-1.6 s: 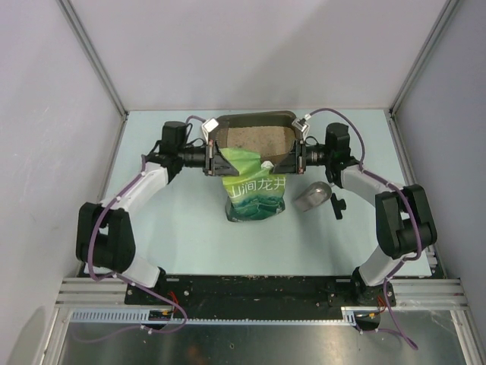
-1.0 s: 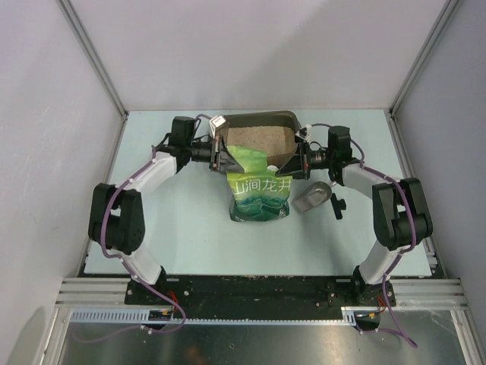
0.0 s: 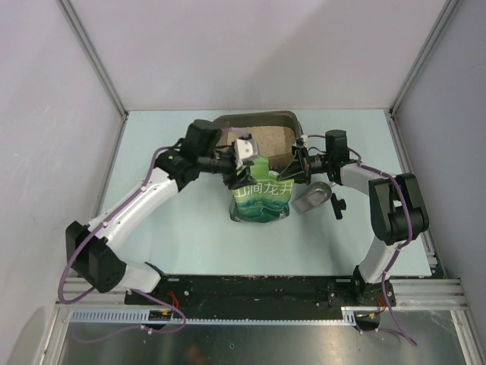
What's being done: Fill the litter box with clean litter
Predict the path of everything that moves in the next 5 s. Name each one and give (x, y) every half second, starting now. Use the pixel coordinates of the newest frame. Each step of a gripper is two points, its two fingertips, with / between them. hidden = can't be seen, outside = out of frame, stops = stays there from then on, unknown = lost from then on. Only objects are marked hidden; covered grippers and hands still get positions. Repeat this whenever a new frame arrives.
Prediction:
green litter bag: (260, 192) (260, 195) (260, 198) stops
robot's left gripper: (253, 165)/(256, 181) (256, 173)/(256, 186) (255, 184)/(255, 186) (255, 185)/(255, 185) (255, 185)/(255, 185) (254, 184)/(254, 185) (252, 181)/(252, 184) (245, 186)/(245, 186) (242, 187)/(242, 187) (241, 184)/(242, 187) (264, 180)/(264, 188)
robot's right gripper: (277, 179)/(277, 179) (278, 179)/(278, 179) (281, 177)/(281, 178) (296, 147)/(300, 140) (280, 190)/(281, 174) (274, 190)/(274, 176) (275, 185)/(275, 184) stops

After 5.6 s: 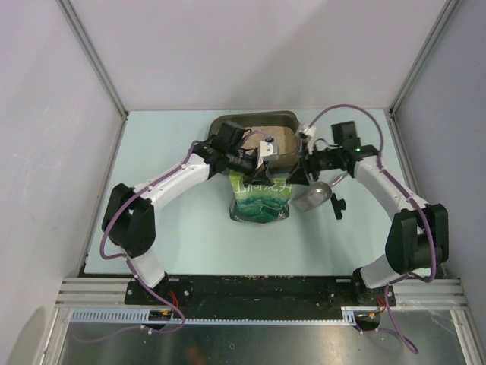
black bag clip: (338, 206) (338, 206) (338, 206) (340, 204) (345, 202) (305, 202) (299, 192) (297, 187) stops
robot's left gripper: (273, 184)/(273, 184) (274, 184)/(274, 184) (274, 184)/(274, 184) (274, 184)/(274, 184) (275, 184)/(275, 184) (276, 184)/(276, 184) (276, 183)/(276, 184) (286, 180)/(287, 183) stops
robot's right gripper: (287, 181)/(290, 174) (339, 186)/(348, 186) (342, 204)/(350, 206) (341, 206)/(344, 207) (348, 203)/(348, 203) (311, 203)/(311, 203) (304, 190)/(304, 190) (302, 188)/(302, 188) (305, 188)/(311, 180) (302, 191)/(307, 180) (299, 190)/(302, 183)

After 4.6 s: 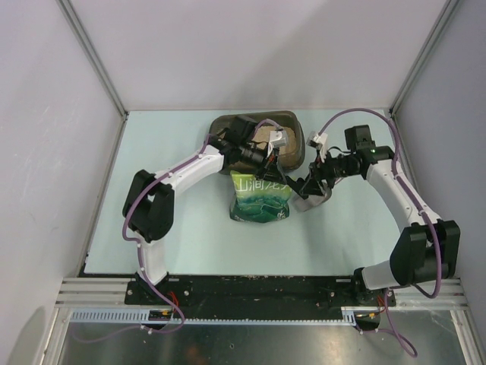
black bag clip: (298, 187) (298, 186) (302, 181) (307, 185) (308, 181) (301, 180) (294, 179) (288, 179) (281, 178) (278, 180) (277, 181)
robot's left gripper: (287, 183)/(287, 183) (287, 183)/(287, 183) (286, 178)/(286, 182) (287, 181)/(287, 181) (287, 181)/(287, 181) (282, 177)/(283, 184) (259, 178)/(259, 181) (258, 179)/(258, 179) (258, 180)/(258, 180) (258, 180)/(258, 180) (256, 176)/(258, 182)
robot's right gripper: (300, 192)/(305, 181) (300, 188)/(301, 184) (310, 173)/(310, 173) (312, 183)/(312, 183) (313, 179)/(313, 179) (306, 178)/(306, 178) (298, 177)/(298, 177) (290, 176)/(290, 176) (282, 175)/(282, 175) (280, 177)/(280, 177) (279, 183)/(279, 174)

